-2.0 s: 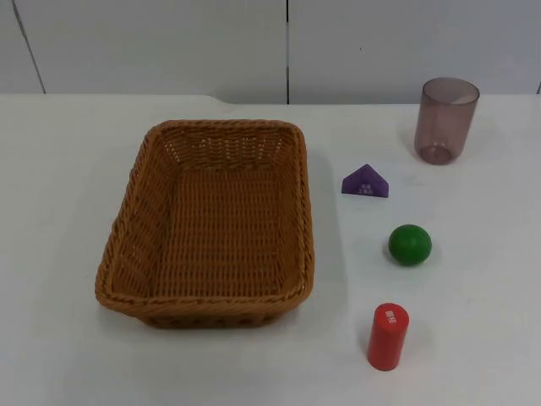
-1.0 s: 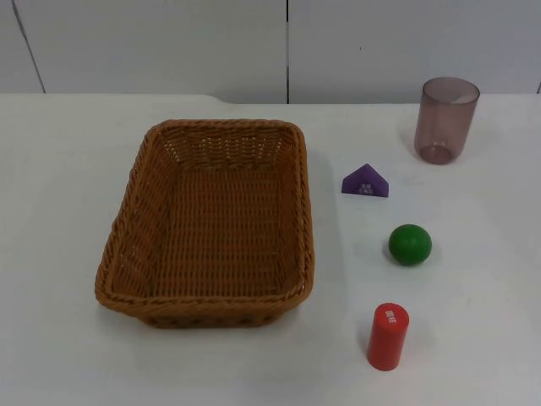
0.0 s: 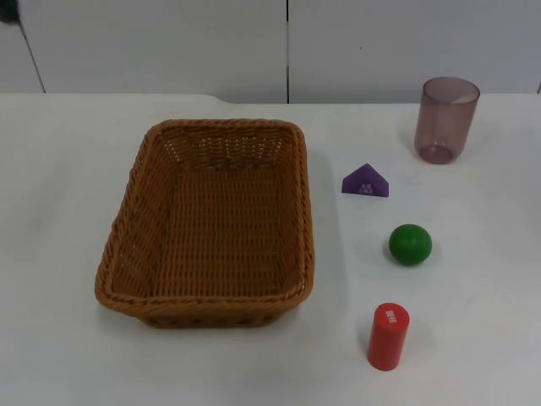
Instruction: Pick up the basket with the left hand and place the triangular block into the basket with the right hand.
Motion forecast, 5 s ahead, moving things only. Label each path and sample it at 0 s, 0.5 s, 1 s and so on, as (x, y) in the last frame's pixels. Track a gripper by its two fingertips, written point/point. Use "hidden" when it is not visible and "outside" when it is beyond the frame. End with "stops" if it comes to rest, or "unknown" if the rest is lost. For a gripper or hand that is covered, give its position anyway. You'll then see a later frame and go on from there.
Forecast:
brown wicker basket: (210, 224) (210, 224) (210, 224) (210, 224) (210, 224) (211, 222) (217, 171) (218, 96) (196, 86) (192, 79) (193, 78)
robot's left gripper: outside/(3, 20) (56, 164)/(135, 156) (114, 191)/(181, 181) (119, 227)/(185, 217) (120, 242)/(185, 232) (150, 244)/(159, 242) (147, 179)/(157, 177) (153, 119)/(163, 114) (115, 113)/(125, 107) (114, 108)/(124, 102) (114, 108)/(124, 102)
robot's right gripper: outside outside outside outside outside outside outside outside outside (469, 18)/outside (413, 115)/(439, 77)

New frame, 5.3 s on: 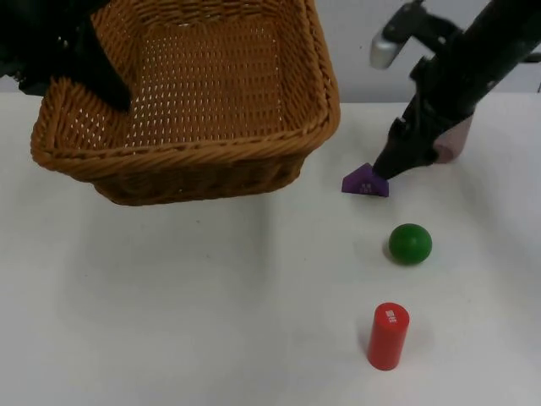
purple triangular block: (365, 182) (365, 182) (365, 182) (364, 183) (365, 179) (380, 140) (420, 41) hidden hidden (220, 18) (221, 41)
robot's right gripper: (383, 169)/(404, 130) (357, 174)/(376, 135) (358, 199)/(375, 160) (354, 208)/(373, 170) (357, 196)/(364, 183) (373, 139)/(384, 129) (424, 24)/(441, 17) outside outside (199, 26)/(224, 16) (194, 28)/(231, 13)

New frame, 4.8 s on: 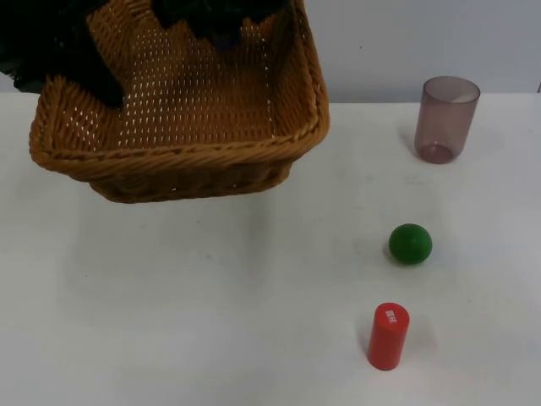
brown wicker basket: (185, 76) (185, 78) (183, 77) (183, 78) (183, 78) (213, 98) (241, 166) (242, 204) (244, 212) (246, 219) (244, 222)
purple triangular block: (221, 33) (219, 49) (218, 47) (219, 47) (220, 47) (248, 70) (273, 140) (274, 179) (275, 186) (276, 192) (275, 196)
robot's left gripper: (107, 103)/(117, 98) (106, 105)/(116, 99) (105, 104)/(115, 99) (105, 105)/(115, 99) (105, 104)/(115, 98) (129, 110)/(138, 105) (170, 204)/(179, 201) (182, 220)/(190, 217) (183, 233)/(191, 229) (180, 233)/(192, 229) (156, 238)/(219, 212)
robot's right gripper: (200, 26)/(225, 15) (175, 35)/(246, 4) outside outside outside outside outside outside stops

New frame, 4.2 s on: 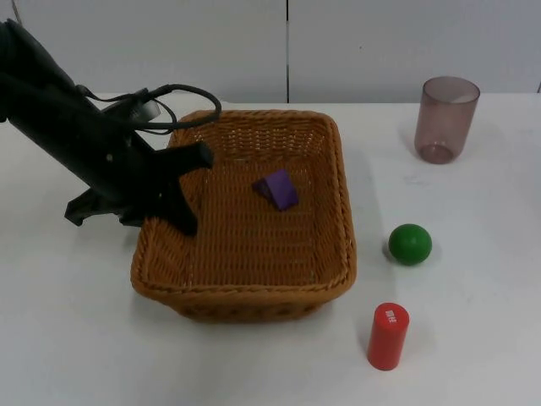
brown wicker basket: (248, 217) (246, 220) (243, 223) stops
purple triangular block: (276, 189) (276, 194) (275, 198) stops
robot's left gripper: (185, 231)/(193, 228) (161, 245)/(214, 223) (133, 217)/(200, 197) (14, 54)/(104, 49) outside outside outside outside outside stops

